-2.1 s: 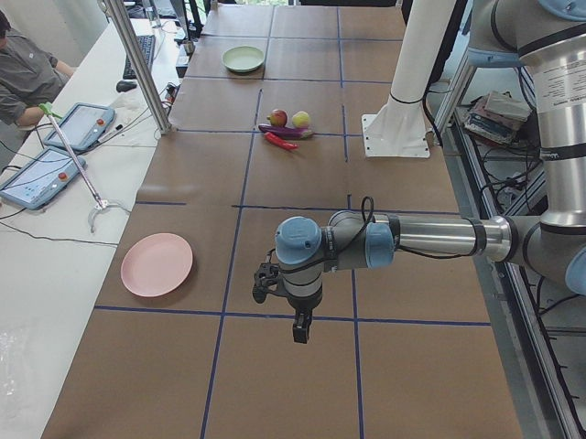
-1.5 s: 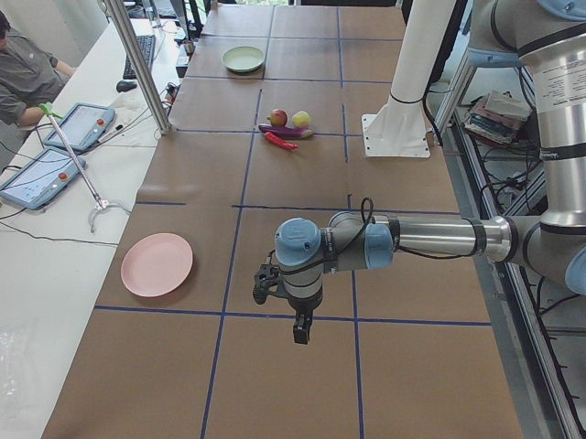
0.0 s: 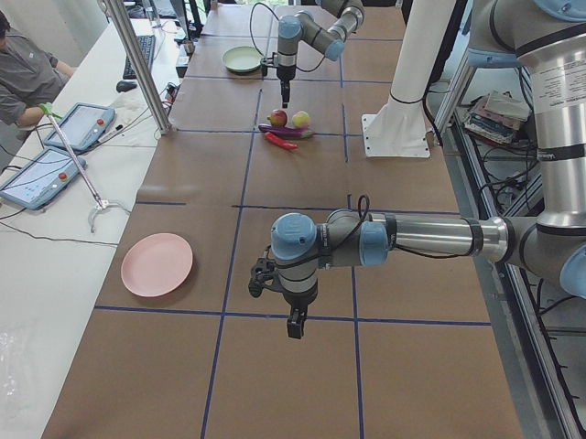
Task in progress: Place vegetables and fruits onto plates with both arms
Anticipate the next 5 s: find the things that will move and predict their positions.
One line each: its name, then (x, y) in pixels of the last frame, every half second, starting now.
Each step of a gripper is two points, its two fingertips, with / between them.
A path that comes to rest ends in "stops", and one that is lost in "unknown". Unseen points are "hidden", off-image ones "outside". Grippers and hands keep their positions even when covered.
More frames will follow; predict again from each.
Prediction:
yellow-green peach: (301, 120) (301, 120) (301, 120) (300, 120) (286, 95) (272, 70) (261, 63) (250, 55) (247, 52) (250, 53) (252, 53)
robot's left gripper: (299, 333)/(307, 300) (299, 333)/(307, 300) (299, 333)/(307, 300) (299, 332)/(308, 300) (300, 332)/(308, 300) (300, 330)/(309, 298) (300, 330)/(309, 298) (300, 330)/(309, 298) (300, 329)/(309, 297) (300, 327)/(309, 295) (277, 301)/(291, 273)
robot's right gripper: (281, 107)/(280, 94) (292, 117)/(288, 103) (299, 123)/(293, 108) (298, 123)/(293, 110) (289, 100)/(287, 90) (266, 68)/(264, 59) (245, 49)/(243, 41) (239, 49)/(237, 42) (246, 49)/(244, 42) (247, 47)/(244, 37) (247, 28)/(245, 17)

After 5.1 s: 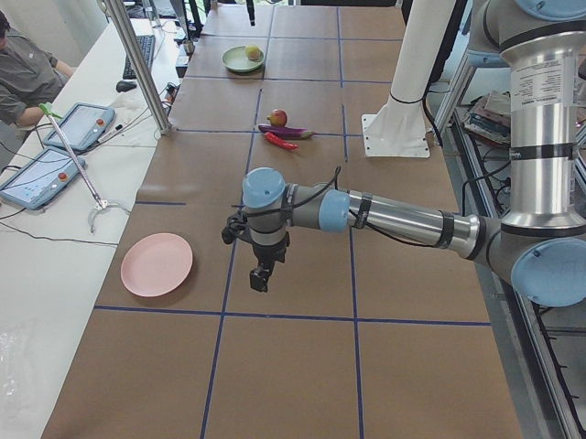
purple eggplant: (286, 132) (286, 132) (286, 132) (286, 132) (286, 132) (285, 131) (279, 125) (246, 145) (199, 177) (179, 210) (168, 243)
robot's left gripper: (265, 290)/(281, 264) (239, 231)/(255, 208) (263, 166)/(272, 146) (298, 140)/(301, 124) (298, 139)/(299, 124) (297, 140)/(297, 131) (295, 134)/(295, 130) (267, 131)/(266, 126) (215, 173)/(215, 168) (178, 235)/(179, 229) (173, 270)/(175, 263)
robot's right gripper: (250, 23)/(248, 12) (275, 7)/outside (293, 2)/outside stops

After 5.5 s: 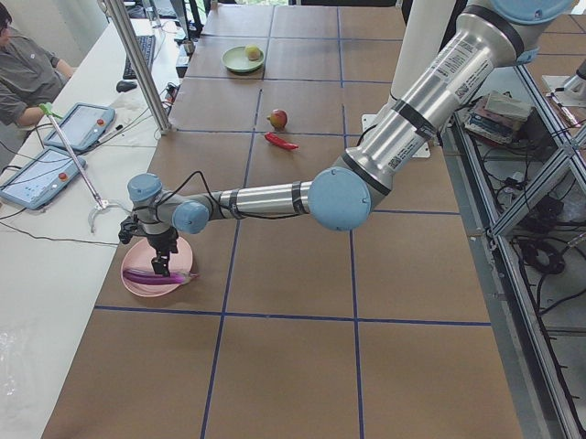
red pomegranate: (278, 119) (278, 119) (278, 119) (278, 119) (278, 119) (278, 119) (278, 119) (268, 110) (255, 80) (244, 53) (244, 56)
robot's left gripper: (168, 275)/(175, 254) (171, 258)/(179, 235) (173, 246)/(182, 223) (176, 241)/(186, 217) (182, 237)/(189, 213) (184, 237)/(192, 213) (185, 237)/(192, 213) stops
robot's right gripper: (291, 2)/outside (279, 15)/(274, 7) (275, 55)/(272, 45) (274, 92)/(273, 79) (272, 110)/(271, 97) (273, 119)/(272, 106) (275, 124)/(274, 111) (267, 116)/(266, 106) (245, 81)/(243, 71) (244, 52)/(238, 44) (243, 56)/(237, 48)

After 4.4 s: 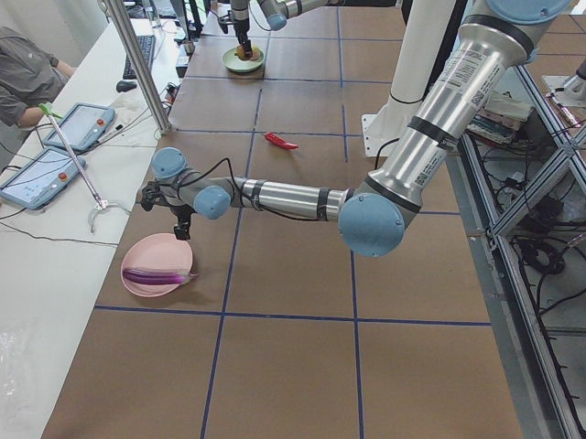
red chili pepper: (280, 142) (280, 142) (280, 142) (280, 142) (280, 142) (280, 142) (281, 142) (286, 143) (276, 145) (256, 148) (226, 178)
robot's left gripper: (188, 238)/(195, 214) (188, 236)/(195, 213) (194, 229)/(200, 205) (213, 205)/(222, 183) (241, 174)/(249, 156) (265, 152)/(273, 137) (275, 143)/(283, 130) (276, 146)/(282, 135) (276, 144)/(279, 139) (257, 143)/(259, 138) (207, 181)/(208, 175)
robot's right gripper: (243, 54)/(238, 46) (243, 56)/(237, 48) (240, 52)/(236, 43) (243, 26)/(242, 17) (264, 8)/(262, 0) (286, 5)/outside stops

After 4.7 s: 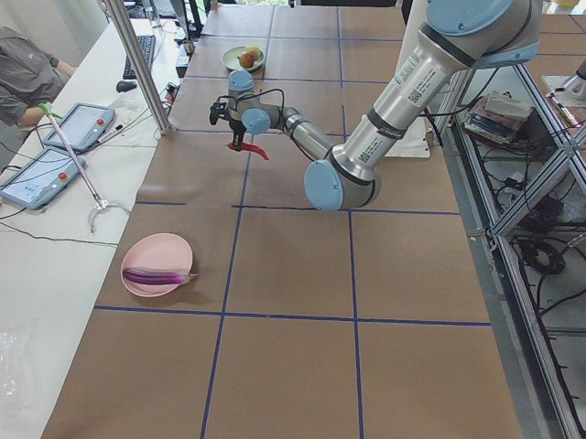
red chili pepper: (249, 149) (213, 195) (180, 239) (175, 252) (169, 266) stops
robot's left gripper: (239, 151)/(240, 146) (191, 202)/(192, 196) (169, 243)/(172, 236) (163, 254)/(173, 237) (161, 260)/(176, 240) (197, 244)/(210, 222) (243, 283)/(255, 255) (274, 325)/(283, 292) (293, 332)/(299, 298) (295, 345)/(302, 310) (295, 344)/(302, 310)

